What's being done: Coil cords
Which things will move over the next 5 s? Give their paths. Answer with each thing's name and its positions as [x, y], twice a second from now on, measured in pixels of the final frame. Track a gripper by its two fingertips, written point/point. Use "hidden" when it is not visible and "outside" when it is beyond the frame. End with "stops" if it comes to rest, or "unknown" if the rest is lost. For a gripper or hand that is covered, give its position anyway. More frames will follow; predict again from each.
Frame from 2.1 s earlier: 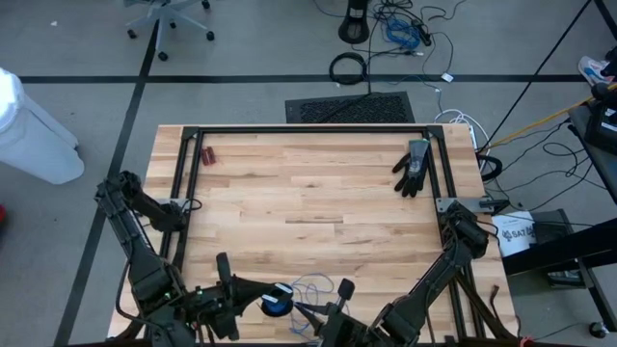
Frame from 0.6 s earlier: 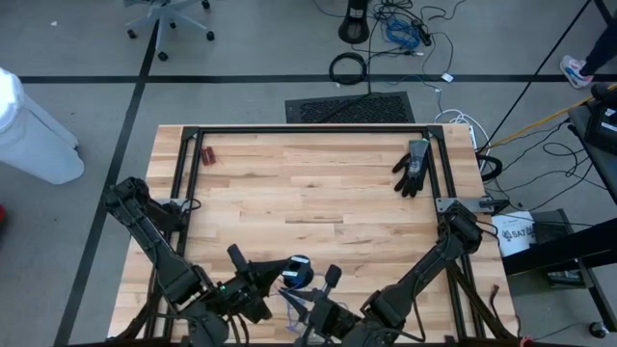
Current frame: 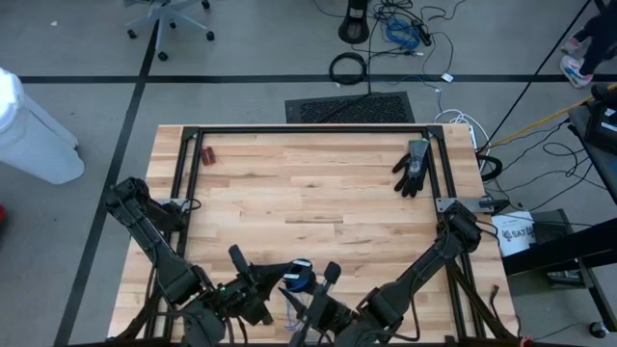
spool of blue wire: [298, 276] [295, 285] [296, 282] [297, 281] [296, 292] [295, 301] [288, 305] [287, 301] [288, 297] [289, 296] [284, 284]
robot's left gripper: [289, 265]/[289, 266] [286, 273]/[286, 274] [287, 270]/[287, 270] [287, 270]/[287, 270] [290, 277]/[291, 278] [284, 289]/[284, 289] [279, 292]/[279, 293] [281, 288]/[281, 289] [282, 282]/[282, 283] [282, 282]/[282, 283] [278, 275]/[278, 276]
robot's right gripper: [279, 285]/[282, 281] [293, 308]/[296, 302] [295, 315]/[298, 308] [280, 297]/[283, 291] [274, 279]/[274, 278] [292, 289]/[293, 288] [315, 326]/[317, 322] [303, 311]/[305, 307] [294, 309]/[297, 299] [285, 314]/[290, 304] [289, 297]/[289, 297]

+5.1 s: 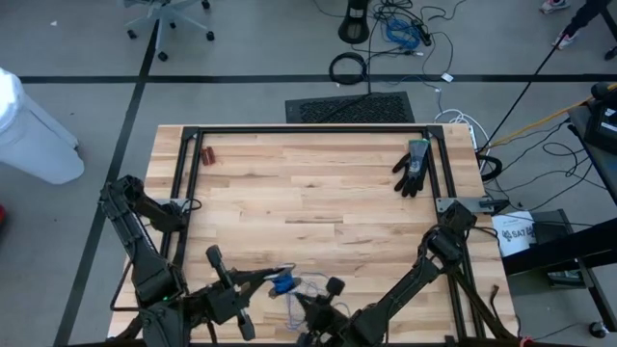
spool of blue wire: [282, 281] [258, 259] [235, 237] [237, 248] [259, 268] [281, 287] [282, 286] [289, 286] [296, 285] [302, 284] [297, 288]
robot's left gripper: [274, 270]/[274, 271] [250, 246]/[250, 247] [223, 221]/[223, 222] [231, 246]/[231, 246] [259, 281]/[259, 281] [274, 277]/[274, 277] [275, 278]/[275, 278] [275, 288]/[275, 288] [288, 277]/[288, 278] [296, 274]/[296, 275] [291, 280]/[291, 280]
robot's right gripper: [297, 294]/[297, 294] [320, 285]/[320, 285] [331, 286]/[331, 286] [346, 302]/[348, 298] [329, 314]/[333, 307] [318, 315]/[317, 307] [399, 276]/[396, 267] [392, 296]/[392, 288] [348, 297]/[348, 289] [316, 315]/[314, 303] [294, 310]/[294, 296]

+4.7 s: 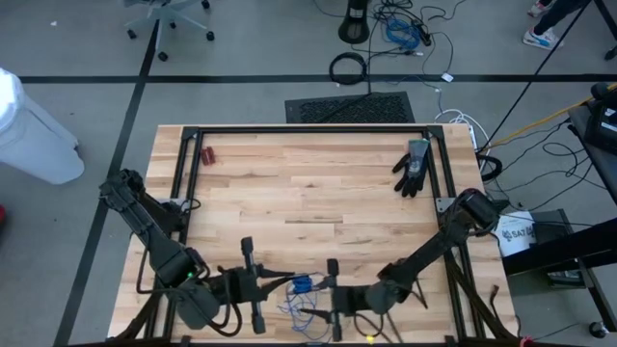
spool of blue wire: [302, 284] [294, 290] [294, 289] [290, 288] [288, 286] [292, 281] [303, 269] [311, 260] [318, 259] [318, 260] [311, 270]
robot's left gripper: [296, 274]/[296, 275] [288, 279]/[288, 280] [287, 279]/[287, 280] [283, 283]/[283, 283] [280, 273]/[280, 273] [282, 275]/[282, 276] [293, 260]/[293, 261] [301, 249]/[301, 250] [310, 253]/[310, 253] [307, 250]/[308, 250] [299, 267]/[299, 268]
robot's right gripper: [300, 310]/[299, 294] [295, 307]/[294, 299] [295, 298]/[295, 298] [314, 286]/[314, 286] [331, 299]/[331, 299] [336, 299]/[336, 299] [333, 298]/[333, 298] [316, 289]/[316, 289] [306, 281]/[306, 281] [303, 278]/[303, 278] [310, 288]/[311, 283]

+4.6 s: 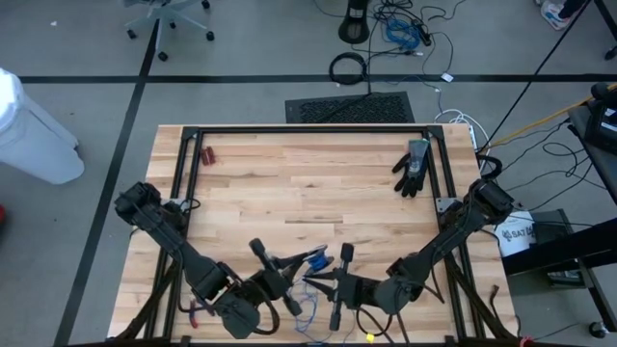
spool of blue wire: [317, 260] [309, 272] [302, 283] [302, 284] [301, 287] [301, 287] [301, 287] [296, 296] [297, 307] [293, 292] [298, 277]
loose blue wire: [308, 307] [307, 310] [305, 312] [305, 312] [303, 312] [303, 313] [305, 313] [310, 306] [317, 300] [326, 298] [329, 298]
robot's left gripper: [308, 252]/[308, 253] [295, 270]/[295, 271] [295, 273]/[295, 274] [295, 274]/[295, 275] [294, 277]/[294, 278] [295, 277]/[295, 278] [294, 278]/[294, 278] [289, 285]/[289, 286] [291, 295]/[291, 296] [288, 285]/[288, 286] [288, 271]/[288, 271]
robot's right gripper: [303, 279]/[303, 278] [313, 290]/[314, 285] [302, 317]/[302, 312] [304, 305]/[304, 300] [296, 316]/[296, 299] [288, 312]/[289, 299] [290, 305]/[290, 304] [313, 288]/[313, 288] [330, 275]/[330, 275] [341, 283]/[341, 283] [338, 294]/[338, 294]

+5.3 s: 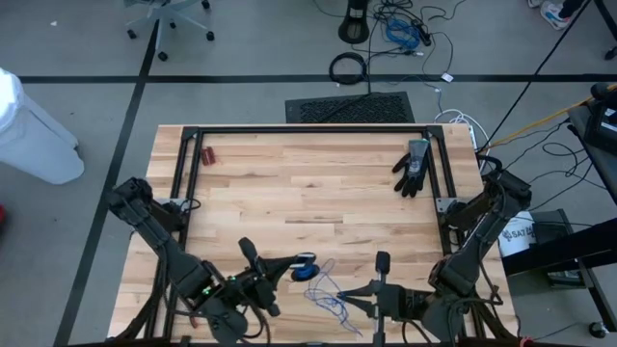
spool of blue wire: [304, 267] [309, 267] [315, 268] [321, 268] [312, 276] [305, 279] [307, 281] [315, 287] [315, 286] [315, 285] [313, 290]
loose blue wire: [328, 299] [324, 300] [320, 301] [316, 302] stops
robot's left gripper: [294, 258]/[294, 258] [306, 248]/[306, 249] [313, 253]/[313, 254] [312, 259]/[312, 260] [302, 267]/[302, 268] [297, 271]/[297, 272] [300, 275]/[300, 275] [309, 273]/[310, 274] stops
robot's right gripper: [338, 296]/[338, 296] [323, 293]/[323, 293] [305, 287]/[305, 287] [306, 280]/[306, 280] [307, 280]/[308, 279] [320, 296]/[322, 288] [331, 303]/[332, 295] [329, 310]/[329, 302] [325, 315]/[326, 306] [304, 308]/[306, 295] [297, 300]/[298, 296]

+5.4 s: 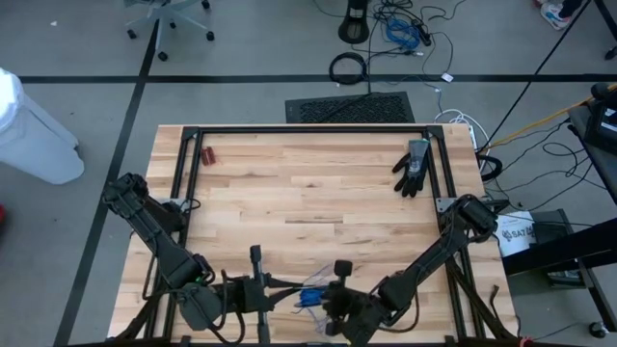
spool of blue wire: [310, 297] [308, 292] [304, 290] [305, 288] [306, 288] [305, 288] [302, 289] [307, 281] [322, 270] [334, 268] [339, 272]
loose blue wire: [317, 303] [320, 304] [321, 307] [317, 309] [315, 310] [317, 309] [325, 306] [330, 304] [328, 303] [325, 301] [323, 302]
robot's left gripper: [304, 284]/[304, 285] [297, 279]/[297, 280] [297, 278]/[298, 279] [298, 278]/[299, 278] [299, 278]/[299, 279] [298, 280]/[298, 281] [293, 283]/[293, 284] [296, 271]/[296, 271] [313, 258]/[313, 259] [325, 258]/[325, 259] [329, 265]/[330, 266]
robot's right gripper: [311, 289]/[311, 289] [331, 285]/[331, 284] [336, 295]/[336, 292] [314, 303]/[314, 294] [297, 309]/[298, 296] [301, 301]/[301, 300] [331, 290]/[331, 289] [339, 308]/[339, 308] [334, 300]/[334, 300] [318, 292]/[318, 292] [316, 280]/[316, 280]

